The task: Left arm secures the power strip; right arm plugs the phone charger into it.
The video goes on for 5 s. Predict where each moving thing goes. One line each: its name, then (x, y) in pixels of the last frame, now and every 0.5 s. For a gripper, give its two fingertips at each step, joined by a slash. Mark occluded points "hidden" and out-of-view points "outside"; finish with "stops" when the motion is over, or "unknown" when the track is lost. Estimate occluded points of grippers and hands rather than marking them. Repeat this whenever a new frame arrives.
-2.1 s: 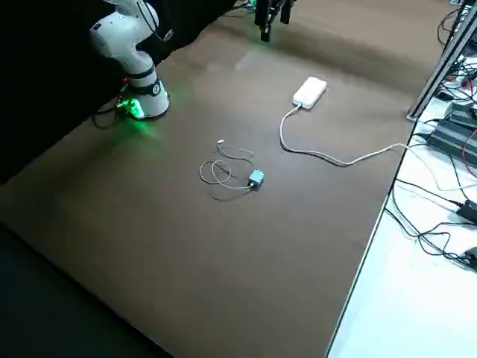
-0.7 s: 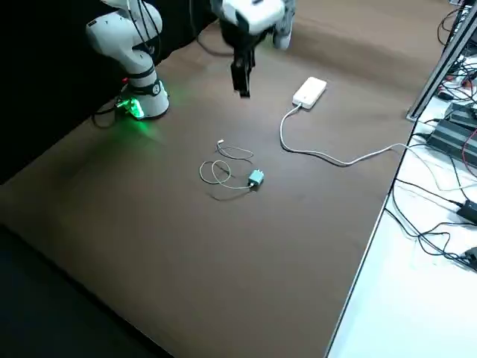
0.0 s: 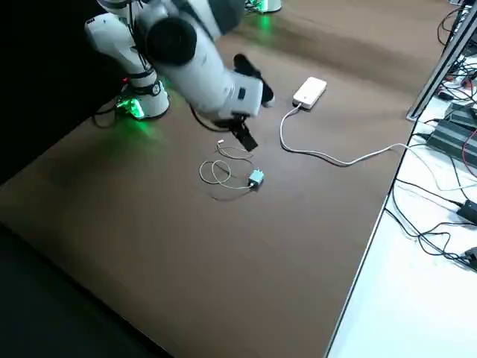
robot's left gripper: outside outside outside outside/(367, 0) (356, 17)/(358, 19) (349, 33)/(350, 35) (340, 43)/(340, 43) (332, 52)/(332, 52) (326, 62)/(326, 62) (320, 71)/(320, 71) (317, 78)/(317, 78)
robot's right gripper: (251, 146)/(232, 122) (258, 158)/(234, 140) (259, 172)/(236, 158) (262, 169)/(238, 159) (267, 175)/(245, 165) (268, 181)/(247, 170) stops

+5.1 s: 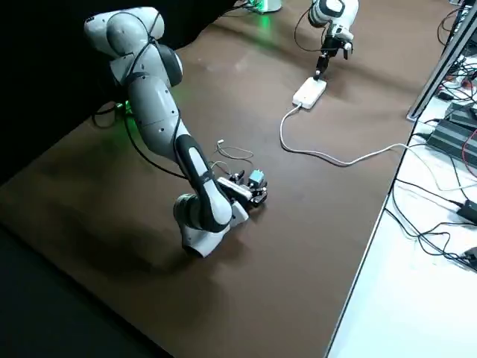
robot's right gripper: (266, 183)/(245, 173) (268, 187)/(247, 176) (269, 185)/(249, 175) (268, 184)/(250, 174) (267, 183)/(251, 174) (267, 183)/(249, 174) (265, 182)/(249, 174) (264, 181)/(252, 175) (262, 181)/(251, 176) (273, 173)/(262, 165) (287, 148)/(277, 137)

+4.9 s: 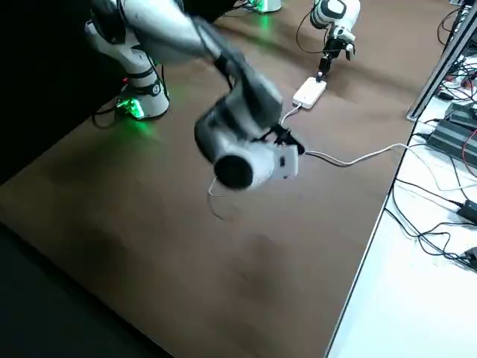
teal phone charger with white cable: hidden hidden (308, 104) (313, 86) (316, 73) (308, 69) (296, 67) (300, 71) (304, 76) (307, 80) (307, 82)
robot's right gripper: (284, 156)/(273, 146) (292, 130)/(286, 116) (303, 111)/(301, 97) (312, 89)/(316, 78) (316, 75)/(321, 65) (308, 79)/(315, 71) (291, 66)/(296, 59) (294, 72)/(299, 65) (300, 79)/(305, 73) (305, 84)/(311, 79) (304, 84)/(310, 78)

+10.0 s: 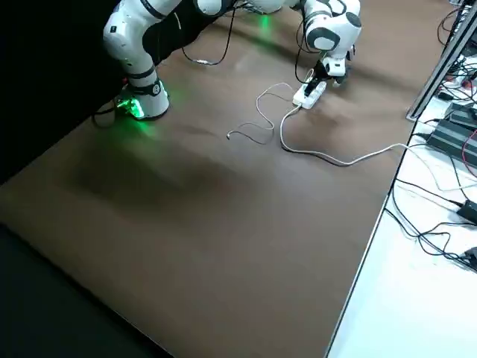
robot's left gripper: (318, 81)/(318, 81) (318, 81)/(318, 81) (318, 81)/(318, 82) (322, 76)/(323, 81) (336, 61)/(336, 69) (344, 41)/(346, 47) (356, 26)/(358, 30) (368, 9)/(373, 9) outside outside outside
robot's right gripper: (307, 96)/(314, 88) (307, 96)/(317, 86) (327, 82)/(341, 69) (321, 78)/(340, 63) (302, 36)/(326, 19) (281, 36)/(307, 18) (273, 33)/(297, 14) (276, 48)/(293, 29) (287, 53)/(301, 34) (283, 50)/(300, 32) (281, 51)/(298, 33)

